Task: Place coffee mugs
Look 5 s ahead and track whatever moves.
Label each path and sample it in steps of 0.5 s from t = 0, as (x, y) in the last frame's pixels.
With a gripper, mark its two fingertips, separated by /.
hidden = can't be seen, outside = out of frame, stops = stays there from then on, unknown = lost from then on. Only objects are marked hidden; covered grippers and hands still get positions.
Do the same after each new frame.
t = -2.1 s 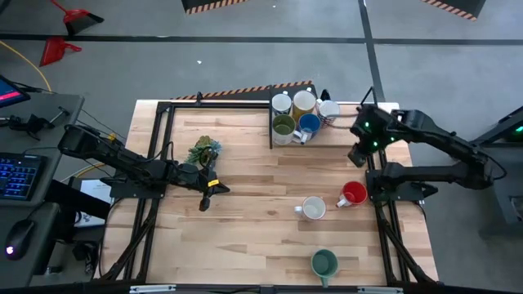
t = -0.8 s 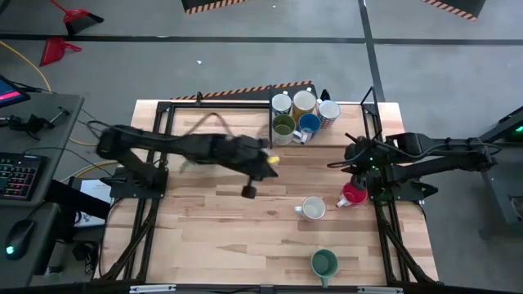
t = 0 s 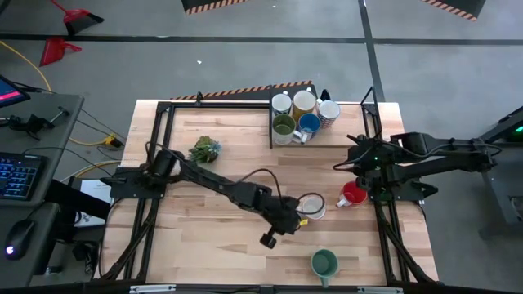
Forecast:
white mug with pink pattern: (312, 208) (313, 207) (315, 207) (315, 207) (316, 202) (318, 197) (321, 191) (323, 184) (324, 180) stops
robot's left gripper: (293, 233)/(293, 233) (302, 220)/(302, 220) (306, 218)/(306, 218) (309, 225)/(309, 225) (313, 226)/(313, 226) (315, 213)/(315, 213) (316, 203)/(316, 203) (317, 192)/(317, 192) (320, 206)/(320, 206) (325, 202)/(325, 202) (325, 197)/(325, 197)

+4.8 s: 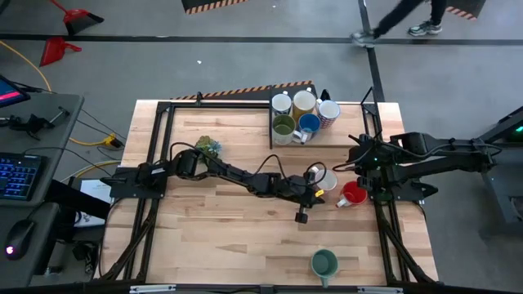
white mug with pink pattern: (324, 180) (326, 176) (327, 170) stops
robot's left gripper: (325, 203)/(325, 203) (325, 190)/(325, 190) (325, 184)/(325, 184) (308, 202)/(308, 202) (293, 240)/(293, 240) (306, 258)/(306, 258) (314, 267)/(314, 267) (323, 278)/(323, 278) outside outside (323, 282)/(323, 282)

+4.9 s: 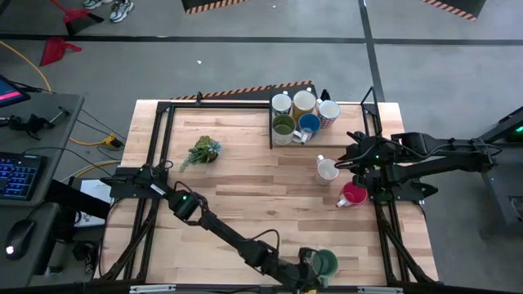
teal mug: (324, 265) (331, 253) (336, 243) (340, 233) (342, 229) stops
robot's left gripper: (323, 286)/(323, 286) (326, 268)/(326, 268) (328, 251)/(328, 251) (332, 237)/(332, 237) (300, 229)/(300, 229) (233, 191)/(233, 191) (229, 195)/(229, 195) (247, 191)/(247, 191) (251, 180)/(251, 180) stops
robot's right gripper: (338, 166)/(338, 161) (339, 166)/(339, 161) (340, 166)/(340, 161) (340, 168)/(340, 163) (341, 168)/(341, 163) (347, 166)/(348, 161) (353, 167)/(353, 163) (332, 153)/(333, 148) (327, 167)/(328, 163) (323, 177)/(323, 172) (323, 182)/(323, 177)

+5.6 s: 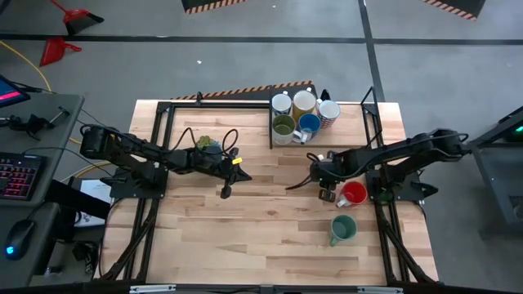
white mug with pink pattern: (327, 170) (327, 170) (326, 167) hidden hidden hidden (349, 107) stops
robot's right gripper: (321, 182)/(322, 178) (318, 181)/(319, 178) (318, 177)/(318, 177) (326, 157)/(326, 157) (348, 129)/(348, 129) (348, 113)/(348, 113) (344, 112)/(344, 112) stops

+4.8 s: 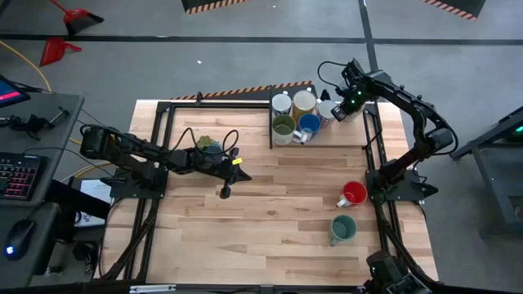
robot's right gripper: (343, 112)/(343, 112) (344, 112)/(344, 112) (343, 113)/(344, 112) (346, 112)/(347, 111) (345, 113)/(348, 111) (343, 105)/(347, 102) (336, 126)/(339, 123) (328, 126)/(330, 122) (324, 127)/(326, 124) (327, 124)/(330, 120) (328, 122)/(331, 118)

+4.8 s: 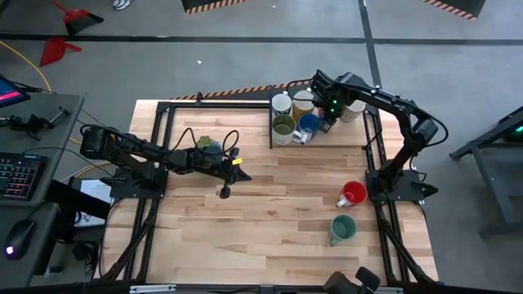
robot's left gripper: (251, 180)/(251, 180) (251, 180)/(251, 180) (251, 180)/(251, 180) (253, 181)/(253, 181) (263, 191)/(263, 191) (311, 210)/(311, 210) (334, 243)/(334, 243) (346, 256)/(346, 256) (345, 257)/(345, 257) (345, 250)/(345, 250) (343, 240)/(343, 240)
robot's right gripper: (328, 122)/(330, 118) (330, 122)/(333, 118) (339, 138)/(341, 133) (346, 148)/(348, 143) (361, 177)/(362, 173) stops

